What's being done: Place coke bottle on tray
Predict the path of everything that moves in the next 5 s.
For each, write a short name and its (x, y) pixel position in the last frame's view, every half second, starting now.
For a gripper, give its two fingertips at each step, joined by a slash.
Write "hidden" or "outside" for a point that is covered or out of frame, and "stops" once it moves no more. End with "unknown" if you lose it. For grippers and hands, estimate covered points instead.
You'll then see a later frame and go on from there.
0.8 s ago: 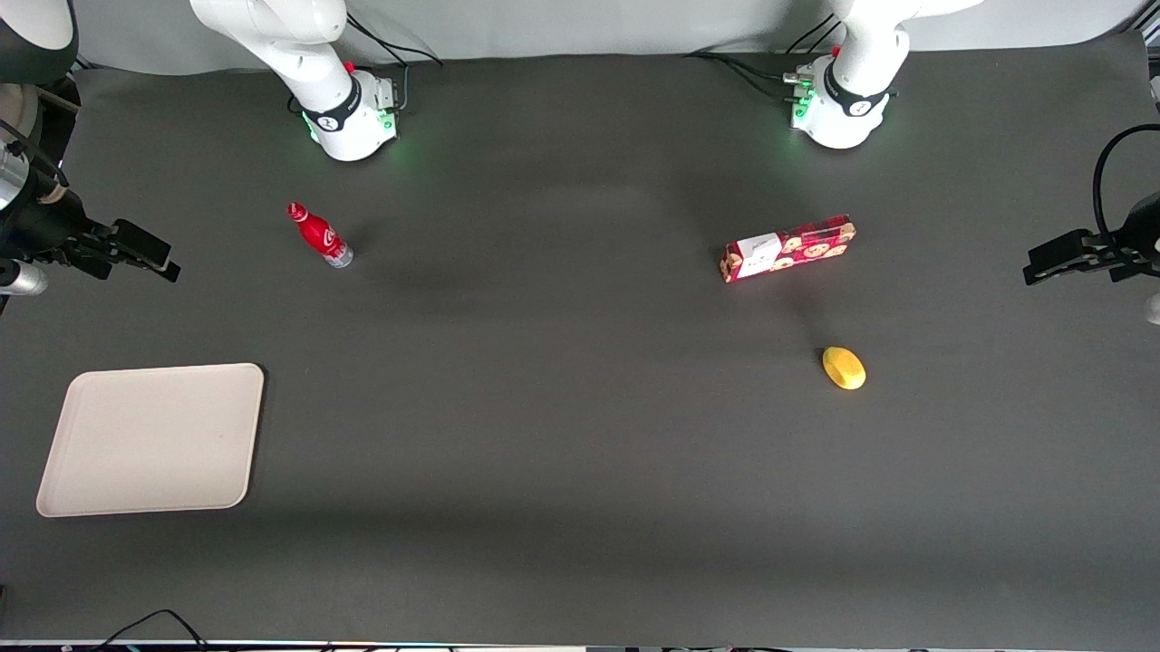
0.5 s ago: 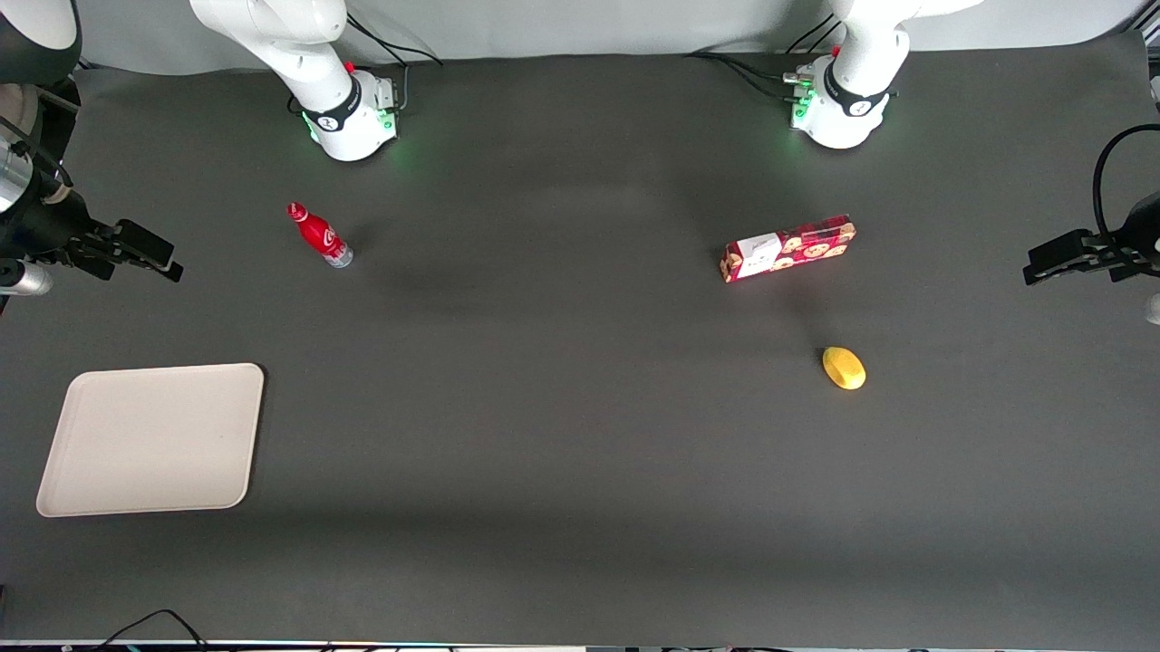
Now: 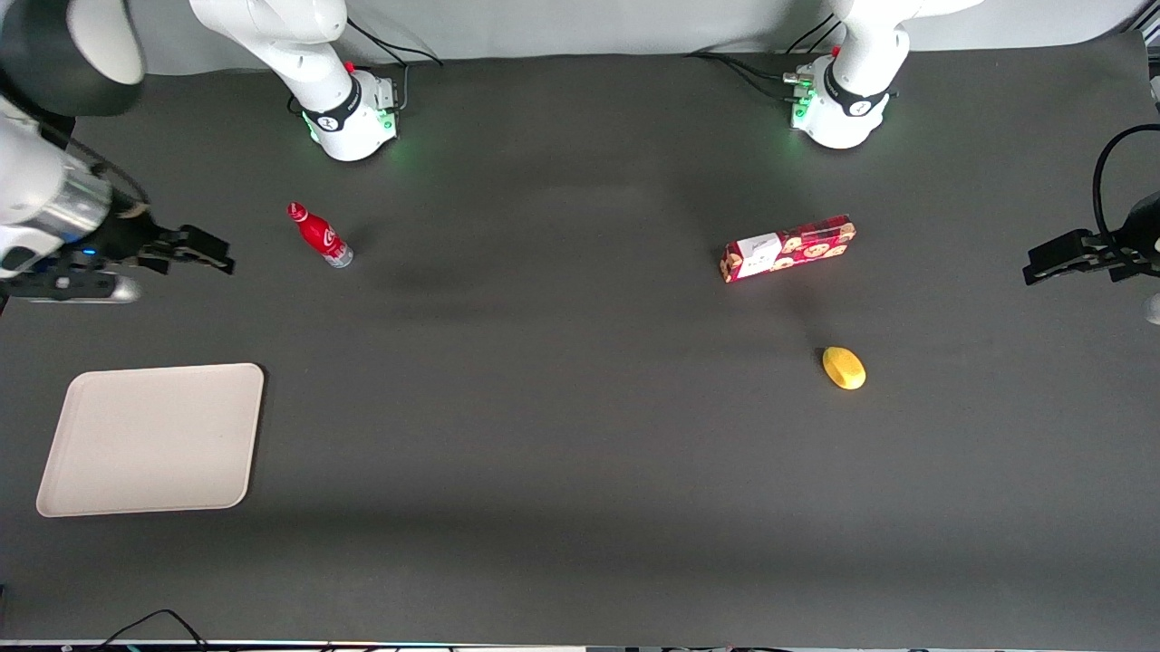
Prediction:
red coke bottle: (323, 237) (323, 237) (323, 237) (323, 237) (322, 237) (321, 239) (317, 242) (275, 271) (139, 331) (57, 374) (33, 405)
gripper: (173, 269)/(232, 269) (248, 234)/(301, 234) (271, 228)/(320, 228) (275, 218)/(323, 218) (277, 215)/(324, 215) (293, 217)/(314, 217) (295, 218)/(312, 218) (250, 244)/(268, 245) (98, 299)/(119, 303) outside/(2, 360) outside

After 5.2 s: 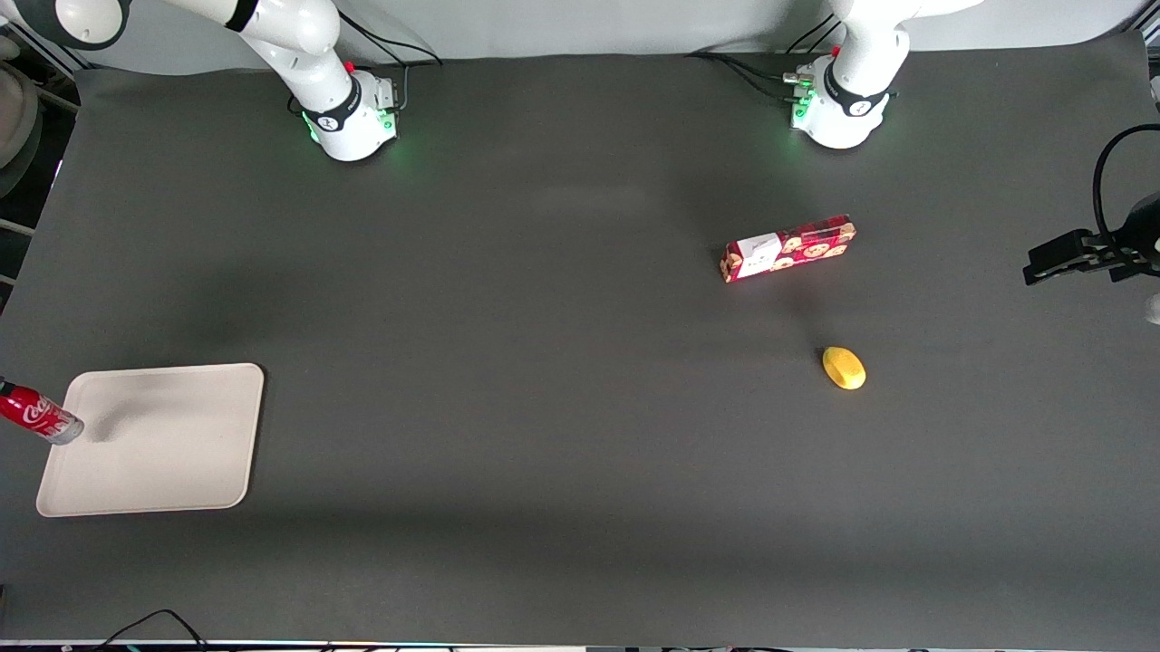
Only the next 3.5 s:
red coke bottle: (38, 413) (52, 421) (56, 424) (59, 428) (53, 442) stops
gripper: outside/(12, 392) (11, 400)/(29, 403) (22, 401)/(40, 403) (10, 406)/(38, 410) outside/(33, 417) outside outside/(11, 417) (120, 348)/(187, 350)

